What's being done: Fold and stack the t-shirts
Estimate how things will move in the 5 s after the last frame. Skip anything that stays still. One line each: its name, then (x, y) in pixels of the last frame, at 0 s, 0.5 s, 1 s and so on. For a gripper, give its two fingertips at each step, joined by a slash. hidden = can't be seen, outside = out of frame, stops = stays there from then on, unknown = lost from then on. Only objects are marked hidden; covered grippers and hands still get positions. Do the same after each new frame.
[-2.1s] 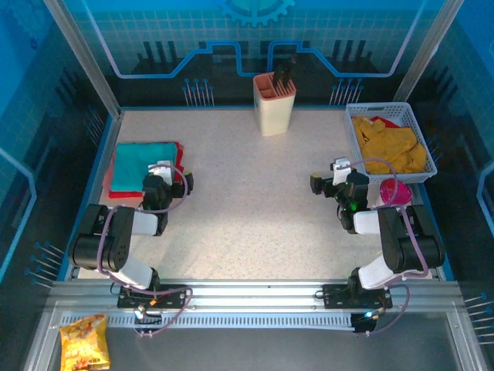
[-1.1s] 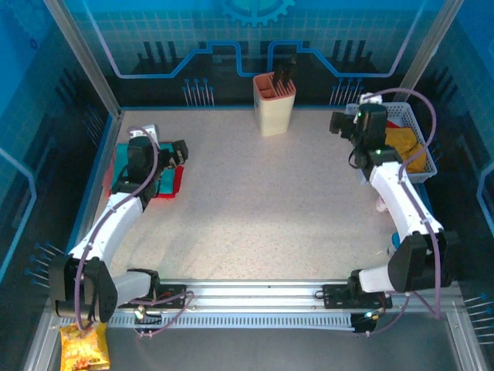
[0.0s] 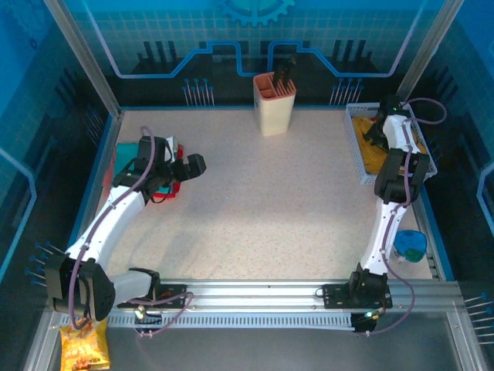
mustard yellow t-shirt: (387, 147) (386, 144) (376, 144) (339, 152) (279, 164) (235, 174) (250, 183) (245, 198) stops
robot's left gripper: (177, 172)/(201, 164) (177, 171)/(201, 163) (180, 167)/(204, 159) (189, 169)/(211, 162) (192, 169)/(212, 161) (193, 170)/(210, 164) (202, 163)/(215, 156) (198, 170)/(212, 161) (211, 226)/(224, 217) (219, 245)/(233, 238) (221, 249)/(234, 242)
robot's right gripper: (373, 142)/(390, 154) (384, 142)/(385, 142) (370, 124)/(371, 125) (304, 127)/(305, 127) (255, 131)/(256, 131) (253, 139)/(254, 139) (259, 155)/(261, 155) (271, 156)/(297, 162) (302, 163)/(324, 174) (322, 152)/(342, 165) (299, 165)/(320, 176)

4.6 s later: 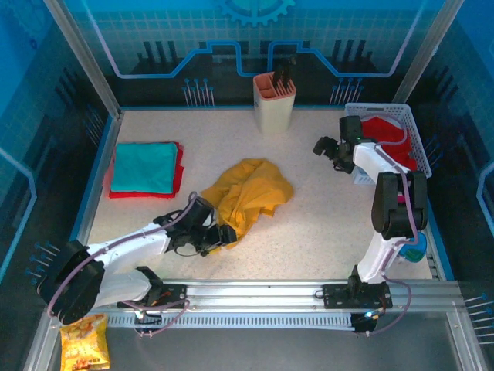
mustard yellow t-shirt: (245, 198) (246, 195) (251, 183) (250, 174) (249, 155) (251, 132) (247, 158) (245, 181) stops
robot's left gripper: (220, 248)/(235, 241) (222, 249)/(231, 244) (221, 186)/(221, 186) (213, 158)/(214, 158) (192, 122)/(193, 122) (187, 56)/(187, 56) (178, 115)/(178, 115) (176, 139)/(176, 139) (177, 147)/(178, 147) stops
robot's right gripper: (319, 152)/(340, 164) (298, 170)/(320, 181) (286, 188)/(309, 194) (269, 206)/(292, 205) (292, 156)/(293, 156) (315, 99)/(316, 99) (262, 187)/(274, 181) (268, 233)/(284, 230) (269, 250)/(280, 249) (273, 248)/(280, 248) (275, 234)/(275, 234)

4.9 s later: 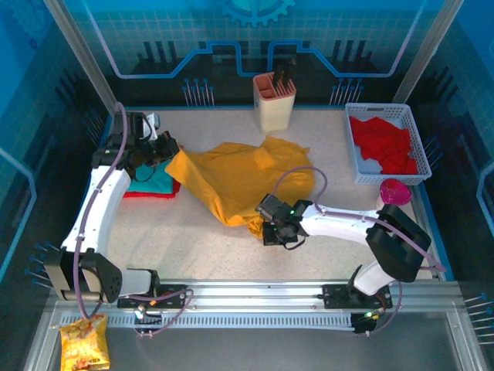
mustard yellow t-shirt: (245, 182) (246, 172) (247, 162) (251, 152) (258, 135) (264, 113) (256, 165) (255, 174) (253, 182) stops
robot's left gripper: (177, 148)/(177, 148) (177, 135)/(177, 135) (156, 79)/(156, 79) (164, 55)/(164, 55) (174, 14)/(174, 14) (177, 78)/(177, 78) (183, 178)/(183, 178) (180, 217)/(182, 214) (176, 229)/(188, 219) (182, 246)/(193, 238) (189, 226)/(194, 222)
robot's right gripper: (272, 239)/(272, 239) (313, 185)/(313, 185) (357, 130)/(358, 130) (367, 103)/(368, 103) (352, 73)/(353, 74) (353, 109)/(353, 109) (333, 203)/(334, 203) (339, 230)/(343, 232) (302, 214)/(329, 218) (288, 205)/(312, 209) (287, 204)/(311, 208)

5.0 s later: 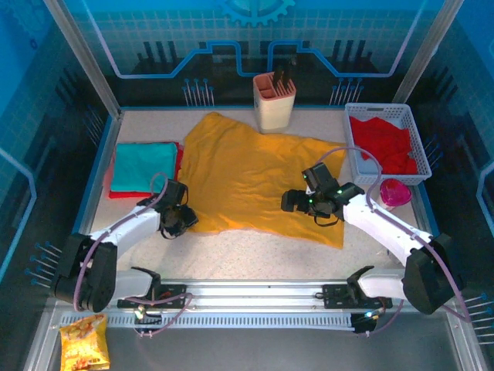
mustard yellow t-shirt: (253, 182) (257, 180) (262, 178) (264, 178) (273, 182) (274, 183) (274, 184) (273, 184) (268, 187) (262, 192) (260, 196)
robot's left gripper: (188, 226)/(194, 222) (198, 215)/(198, 215) (216, 180)/(227, 173) (204, 195)/(214, 188) (200, 194)/(212, 188) (220, 192)/(227, 187) (226, 195)/(233, 191) (229, 191)/(229, 191) (216, 211)/(216, 210) (196, 259)/(198, 258) (193, 249)/(206, 240)
robot's right gripper: (287, 204)/(311, 208) (289, 204)/(313, 208) (290, 202)/(314, 207) (286, 207)/(309, 210) (312, 215)/(333, 223) (297, 207)/(320, 210) (292, 203)/(315, 206) stops

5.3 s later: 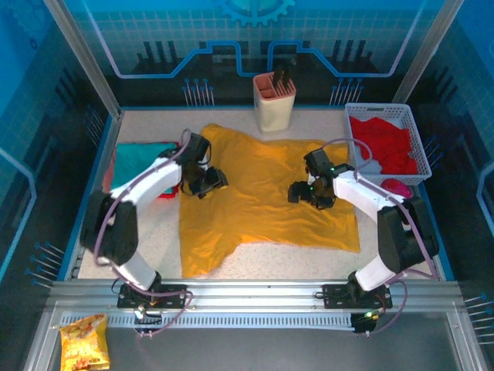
mustard yellow t-shirt: (260, 196) (260, 196) (260, 196) (260, 196) (260, 197) (259, 199) (259, 201) (259, 202) (259, 203) (259, 207) (259, 211)
robot's left gripper: (213, 193)/(224, 188) (210, 146)/(220, 140) (210, 147)/(221, 141) (208, 151)/(219, 145) (208, 153)/(219, 147) (205, 146)/(215, 140) (211, 143)/(222, 136) (226, 134)/(238, 128) (230, 144)/(238, 141) (225, 143)/(225, 143) (204, 171)/(204, 170)
robot's right gripper: (294, 199)/(316, 202) (302, 153)/(325, 157) (287, 146)/(310, 144) (271, 149)/(288, 144) (276, 154)/(276, 153) (269, 162)/(269, 162) (271, 185)/(290, 180) (299, 152)/(322, 155) (306, 159)/(324, 162) (319, 157)/(320, 157) (331, 176)/(332, 176)

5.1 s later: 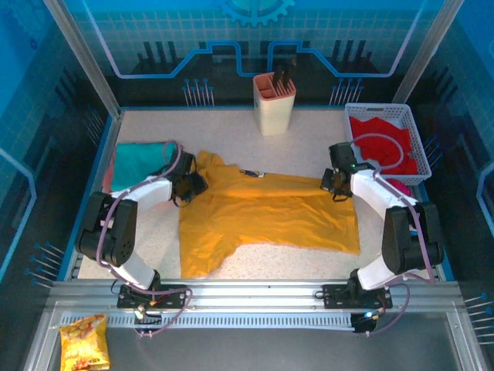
robot's left gripper: (200, 189)/(204, 186) (198, 150)/(213, 142) (203, 156)/(215, 152) (204, 156)/(212, 154) (208, 154)/(208, 154) (203, 131)/(203, 130) (205, 151)/(215, 148) (200, 154)/(211, 152) (204, 157)/(215, 155) (196, 158)/(211, 157) (195, 160)/(210, 158)
robot's right gripper: (332, 186)/(334, 186) (319, 187)/(341, 193) (319, 181)/(341, 188) (325, 181)/(347, 188) (339, 179)/(354, 185) (340, 181)/(346, 183) (333, 176)/(352, 182) stops

